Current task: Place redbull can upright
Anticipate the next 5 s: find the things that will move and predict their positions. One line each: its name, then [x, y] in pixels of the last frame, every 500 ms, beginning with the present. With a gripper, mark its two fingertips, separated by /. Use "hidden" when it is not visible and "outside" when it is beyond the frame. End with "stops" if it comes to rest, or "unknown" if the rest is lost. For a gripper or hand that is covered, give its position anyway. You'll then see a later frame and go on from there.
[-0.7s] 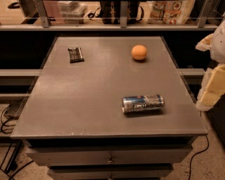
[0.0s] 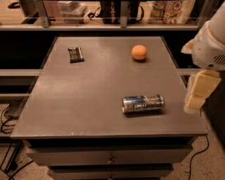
silver and blue Red Bull can: [143, 104] [143, 104] [143, 104] [143, 104] [143, 104] [143, 102] [142, 96] [146, 84] [151, 67] [154, 54] [151, 46]
robot gripper: [191, 112]/[187, 98] [170, 117]/[166, 100] [157, 121]/[152, 102] [151, 123]/[147, 102] [152, 123]/[149, 99] [152, 113]/[150, 100] [151, 106]/[149, 95] [154, 96]/[152, 85] [158, 82]/[156, 71] [160, 71]/[157, 60] [155, 66]/[153, 55]

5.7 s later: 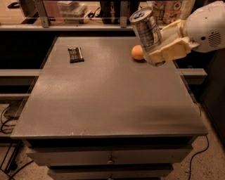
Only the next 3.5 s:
silver and blue Red Bull can: [148, 37] [137, 40] [128, 46] [120, 55] [113, 65] [110, 75] [109, 83] [112, 86]
robot gripper: [148, 60]/[147, 49] [135, 61]/[135, 50] [125, 66]/[125, 56] [116, 74]/[117, 63] [109, 83]/[111, 72] [107, 90]/[108, 80] [104, 97]/[106, 87] [103, 101]/[108, 87]

